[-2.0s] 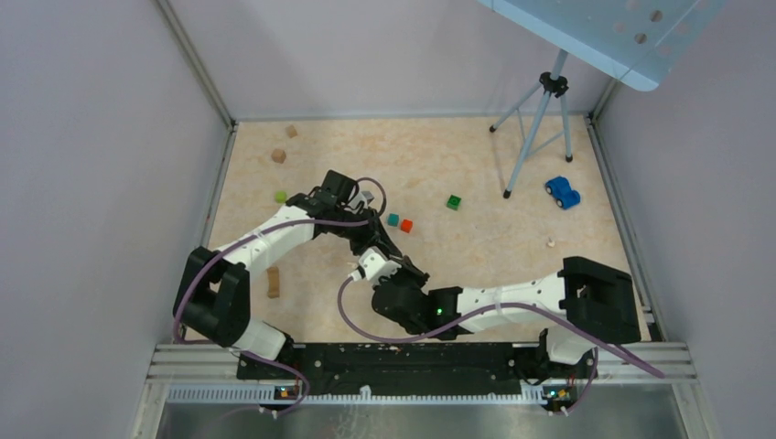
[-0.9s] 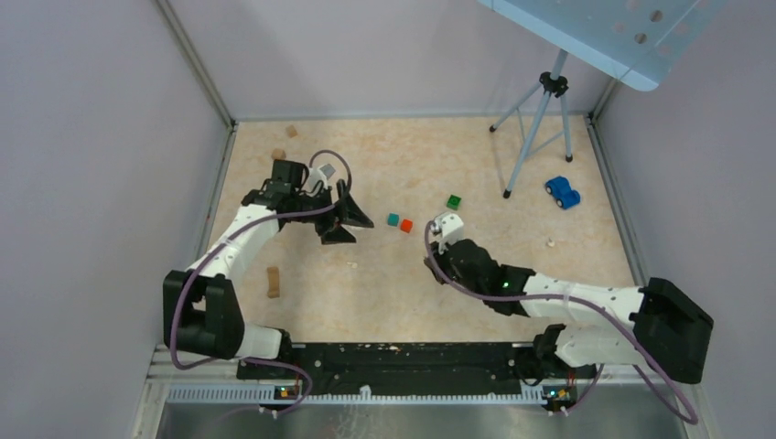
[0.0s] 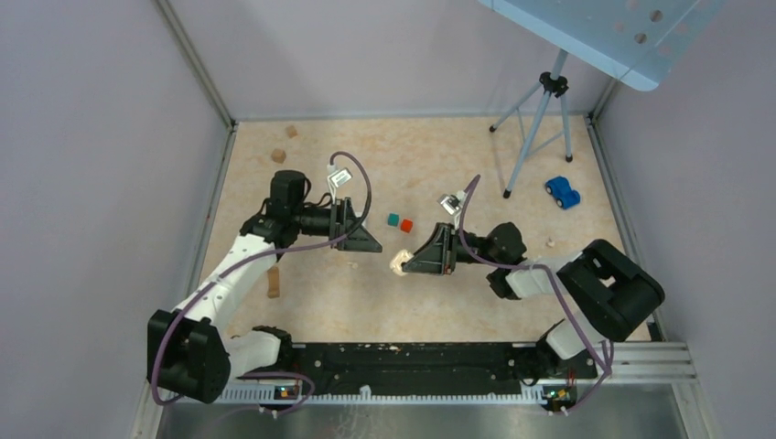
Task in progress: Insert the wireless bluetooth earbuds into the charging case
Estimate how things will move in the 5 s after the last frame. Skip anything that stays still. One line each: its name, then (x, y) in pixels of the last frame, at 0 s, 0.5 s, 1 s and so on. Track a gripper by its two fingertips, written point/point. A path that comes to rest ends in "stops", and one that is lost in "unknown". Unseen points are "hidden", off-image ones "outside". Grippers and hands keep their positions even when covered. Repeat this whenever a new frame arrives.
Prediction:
beige charging case: (400, 262) (400, 261) (400, 261) (401, 256) (403, 251) stops
robot's left gripper: (377, 246)/(382, 247) (394, 259)/(397, 258) (399, 259)/(400, 259) (402, 253)/(402, 253) (402, 246)/(402, 246) (398, 244)/(399, 244) (397, 243)/(398, 242) (397, 243)/(398, 242) (392, 243)/(401, 240) (388, 245)/(401, 243) (387, 254)/(399, 252)
robot's right gripper: (402, 265)/(401, 264) (401, 263)/(400, 262) (400, 264)/(399, 263) (402, 262)/(401, 258) (405, 262)/(405, 258) (418, 255)/(419, 250) (410, 242)/(414, 246) (402, 243)/(402, 248) stops

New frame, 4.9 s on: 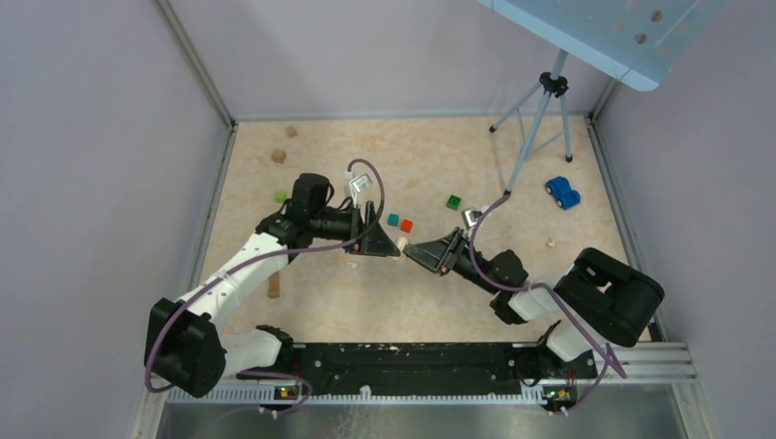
beige charging case: (401, 246) (396, 249) (397, 253) (391, 257) (385, 254) (384, 252) (383, 252) (383, 251) (374, 236) (354, 227) (351, 228)
robot's left gripper: (387, 252)/(399, 251) (376, 245)/(388, 242) (369, 236)/(379, 237) (379, 251)/(382, 246) (381, 252)/(381, 247) (381, 254)/(381, 250) (381, 253)/(381, 251) (381, 255)/(382, 253) (367, 233)/(370, 231) (342, 224)/(346, 222) (346, 232)/(350, 229)
robot's right gripper: (404, 247)/(403, 249) (403, 249)/(403, 251) (406, 250)/(405, 251) (399, 258)/(398, 259) (392, 251)/(390, 252) (389, 250)/(388, 251) (390, 250)/(388, 251) (391, 252)/(390, 254) (429, 246)/(430, 252) (487, 247)/(511, 258) (552, 238)/(565, 249)

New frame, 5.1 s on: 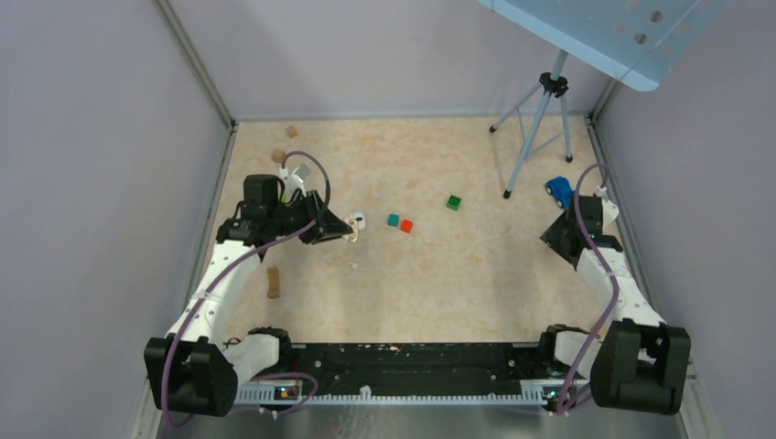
beige charging case: (352, 229) (353, 229) (354, 229) (355, 230) (387, 240) (395, 237) (398, 233) (399, 230) (398, 236) (399, 241) (398, 244)
beige earbud: hidden hidden hidden hidden (489, 244) (476, 245) (460, 247) (445, 249) (432, 250) (420, 251) hidden
robot's left gripper: (347, 232)/(351, 229) (348, 233)/(352, 230) (349, 232)/(353, 230) (351, 233)/(355, 231) (386, 243)/(389, 244) (390, 238)/(393, 239) (396, 226)/(399, 228) (393, 232)/(397, 233) (392, 238)/(396, 239) (394, 243)/(397, 245) (391, 245)/(395, 246)
robot's right gripper: (548, 239)/(560, 248) (545, 244)/(555, 250) (552, 242)/(556, 245) (533, 241)/(537, 243) (492, 245)/(494, 247) (482, 245)/(481, 248) (465, 256)/(464, 259) (445, 254)/(446, 256) (440, 250)/(441, 253) (420, 248)/(422, 250) (430, 251)/(433, 251)

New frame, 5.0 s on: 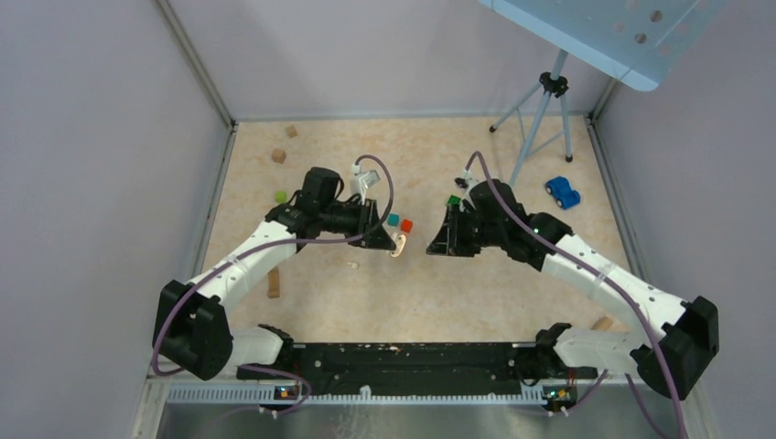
beige charging case: (398, 244) (393, 250) (390, 252) stops
robot's right gripper: (429, 250)/(433, 250) (454, 281)/(458, 280) (434, 274)/(447, 275) (436, 278)/(448, 279) (437, 283)/(449, 284) (408, 275)/(420, 276) (418, 265)/(428, 265) (421, 272)/(437, 278) (423, 268)/(433, 274) (419, 265)/(425, 268) (419, 265)/(426, 267)

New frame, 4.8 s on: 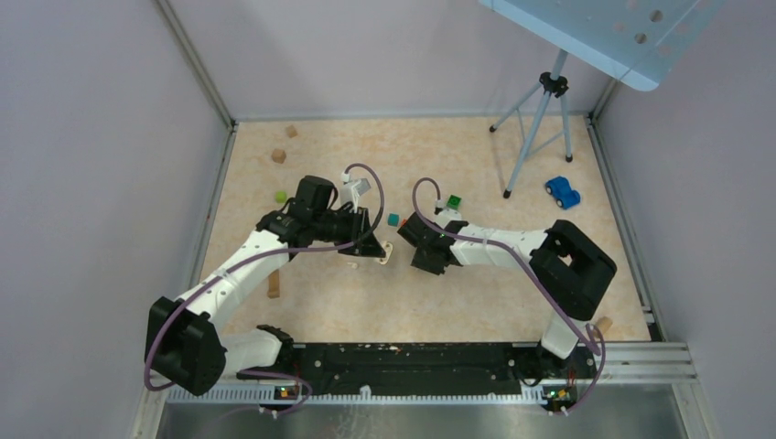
beige earbud: hidden hidden hidden hidden (423, 268) (425, 267) (419, 250) (413, 243) (407, 240) (400, 242) (397, 246)
robot's right gripper: (419, 265)/(426, 267) (421, 264)/(426, 266) (424, 259)/(429, 260) (423, 261)/(429, 262) (424, 262)/(427, 263) (428, 263)/(430, 264) (421, 244)/(423, 245) (413, 243)/(416, 243) (412, 237)/(414, 237) (401, 240)/(403, 239) (399, 243)/(401, 242)

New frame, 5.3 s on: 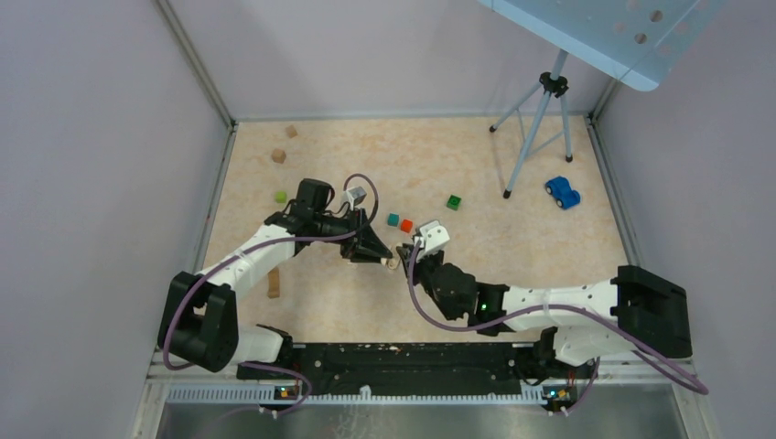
robot's right gripper: (399, 246)/(401, 245) (400, 254)/(402, 253) (396, 257)/(398, 256) (398, 258)/(398, 258) (393, 258)/(393, 258) (387, 261)/(387, 261) (383, 259)/(399, 252) (419, 241)/(426, 240) (402, 249)/(404, 248) (391, 253)/(393, 253) (393, 256)/(396, 255)

